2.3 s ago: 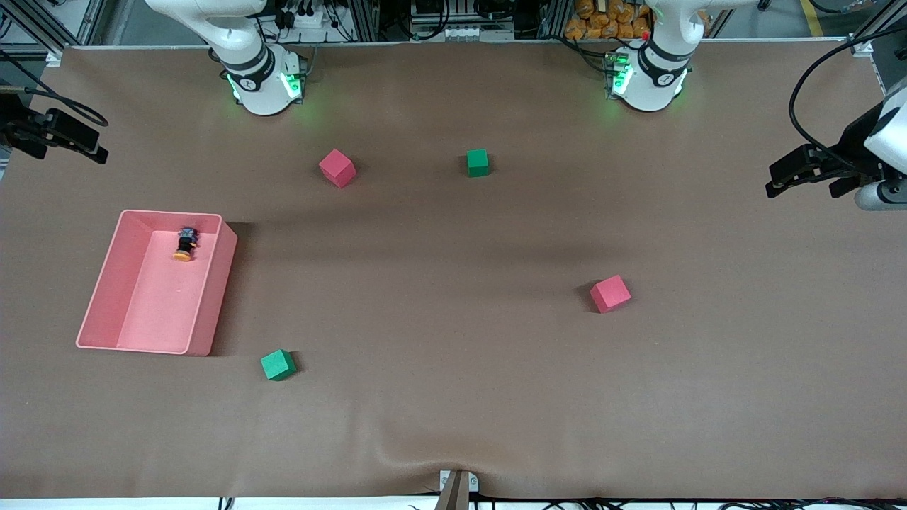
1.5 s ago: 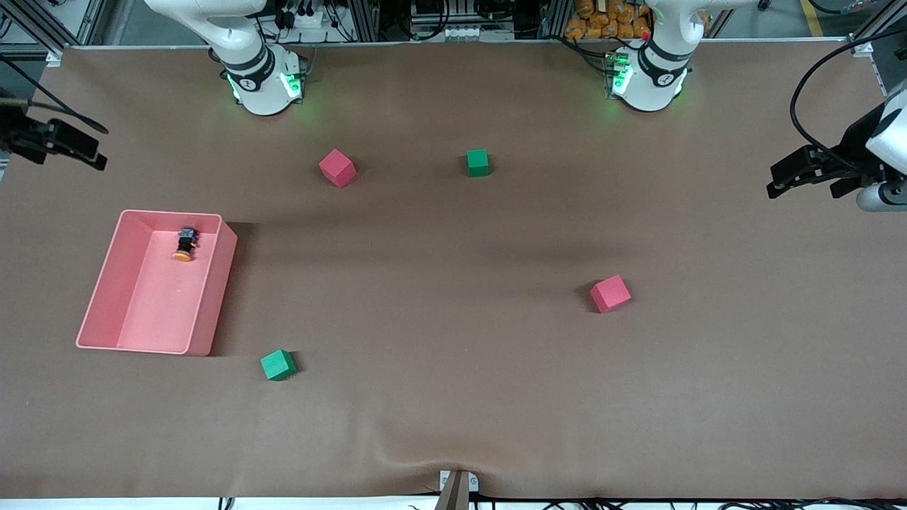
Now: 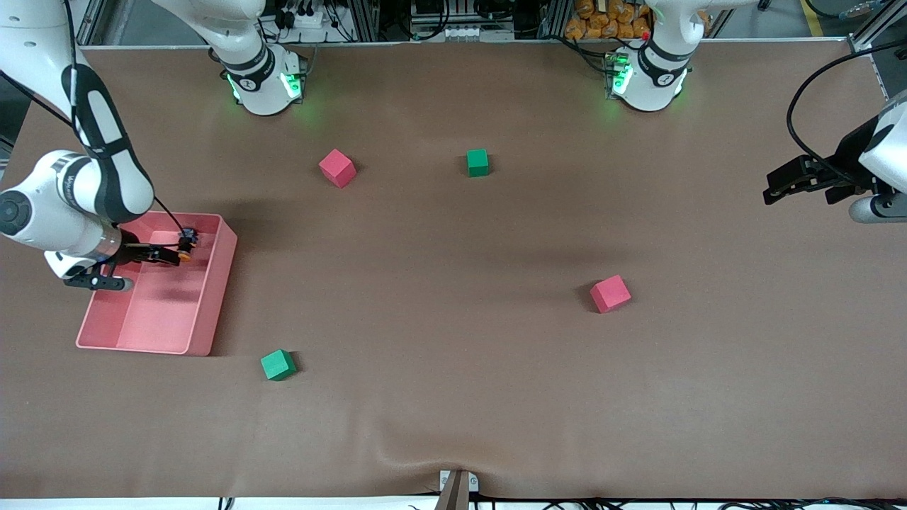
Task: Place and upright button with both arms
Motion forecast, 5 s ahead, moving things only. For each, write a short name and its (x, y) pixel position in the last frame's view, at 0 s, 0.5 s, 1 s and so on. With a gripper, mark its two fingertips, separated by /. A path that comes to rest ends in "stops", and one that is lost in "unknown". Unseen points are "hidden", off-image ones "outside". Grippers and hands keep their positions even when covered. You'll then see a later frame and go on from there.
robot's right gripper: (141, 258)/(176, 261) (158, 253)/(192, 255) (162, 251)/(195, 252) (161, 251)/(195, 252) (154, 260)/(189, 260) (154, 261)/(189, 261) (159, 248)/(193, 248) (163, 242)/(196, 244) (167, 239)/(200, 242) (173, 238)/(206, 241) (183, 237)/(209, 239)

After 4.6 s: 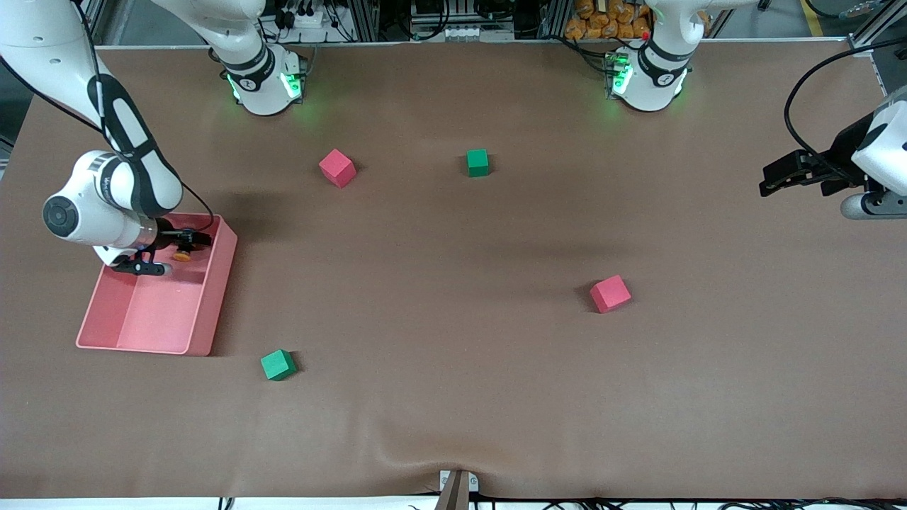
black button with orange cap: (186, 244) (186, 244) (180, 254) (168, 267) (151, 282) (216, 279) (304, 272) (404, 256) (478, 242) hidden (495, 264)
robot's left gripper: (764, 192)/(821, 191) (759, 198)/(814, 196) (761, 198)/(817, 196) (761, 198)/(817, 196) (761, 198)/(817, 196) (761, 198)/(817, 196) (765, 194)/(822, 193) (746, 196)/(803, 197) (733, 201)/(788, 203) (723, 205)/(778, 208) (683, 208)/(735, 213)
robot's right gripper: (175, 238)/(207, 240) (186, 237)/(209, 239) (187, 240)/(204, 241) (159, 263)/(174, 261) (143, 276)/(159, 273) (174, 287)/(191, 280) (276, 277)/(292, 266) (400, 241)/(417, 234) (465, 244)/(481, 242) (488, 252)/(504, 251) (483, 256)/(514, 255)

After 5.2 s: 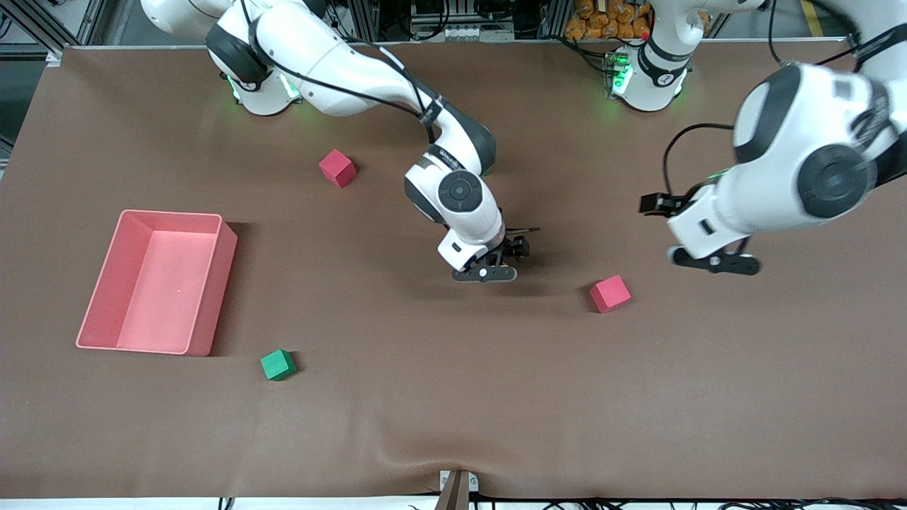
black button with orange cap: (495, 264) (495, 264) (495, 264) (495, 264) hidden hidden hidden hidden hidden (471, 259) (453, 252)
robot's left gripper: (649, 211)/(698, 218) (578, 225)/(623, 233) (517, 254)/(558, 256) (489, 261)/(527, 263) (485, 260)/(513, 262) (481, 255)/(507, 257) (485, 255)/(501, 256) (477, 255)/(492, 252) (468, 257)/(483, 249) (457, 257)/(470, 248) (441, 257)/(455, 250)
robot's right gripper: (480, 259)/(518, 258) (432, 252)/(475, 251) (347, 241)/(396, 236) (212, 229)/(265, 220) (91, 191)/(148, 185) (51, 155)/(109, 155) (41, 151)/(94, 152) (31, 153)/(90, 157) (46, 167)/(102, 171) stops

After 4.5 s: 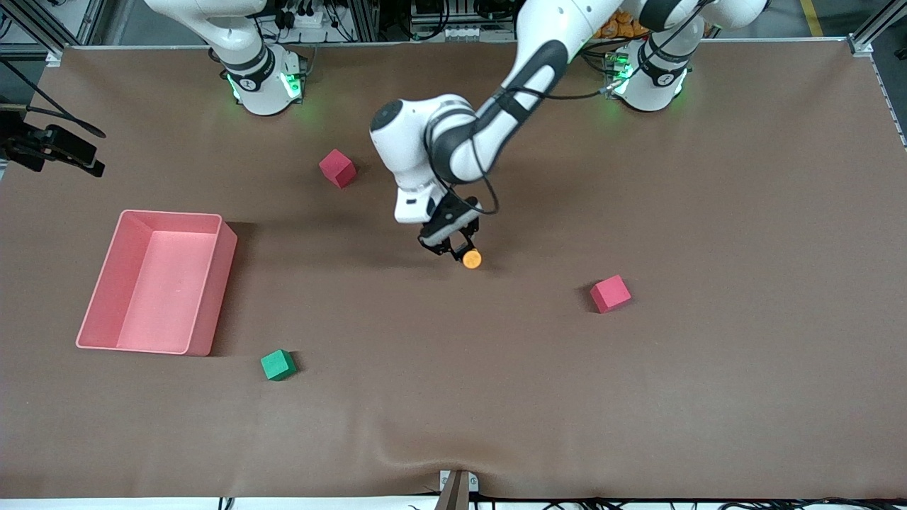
black button with orange cap: (471, 259) (453, 252) (443, 254) stops
robot's left gripper: (456, 257)/(470, 248) (440, 257)/(455, 250) (435, 262)/(450, 256) (436, 267)/(451, 262) (430, 264)/(455, 256) (410, 235)/(436, 225) (399, 199)/(423, 182) (478, 233)/(505, 209) (621, 276)/(652, 252) (727, 255)/(769, 242) (765, 194)/(813, 186)

